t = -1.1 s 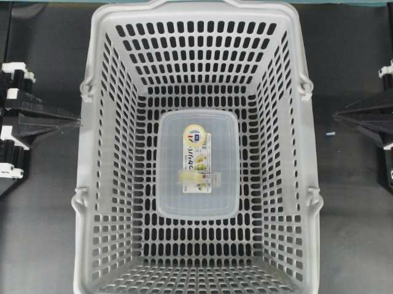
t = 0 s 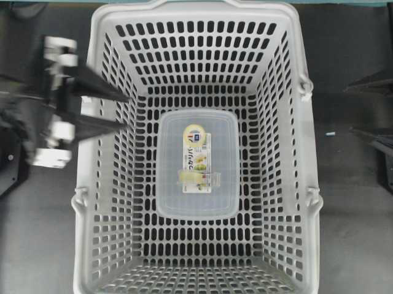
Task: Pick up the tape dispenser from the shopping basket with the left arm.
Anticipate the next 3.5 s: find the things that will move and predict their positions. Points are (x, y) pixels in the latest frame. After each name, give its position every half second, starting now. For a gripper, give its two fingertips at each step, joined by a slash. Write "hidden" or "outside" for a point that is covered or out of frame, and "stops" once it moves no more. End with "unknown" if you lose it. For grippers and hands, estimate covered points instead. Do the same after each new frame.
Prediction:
clear tape dispenser with yellowish tape: (199, 178) (199, 178) (199, 178) (201, 170) (203, 161) (205, 155) (204, 156) (202, 157)
left gripper: (130, 99)/(127, 127) (185, 137)/(184, 173) (193, 158)/(191, 191) (194, 154)/(193, 181) (196, 150)/(194, 171) (197, 147)/(196, 163) (196, 148)/(195, 164) (195, 149)/(193, 165)

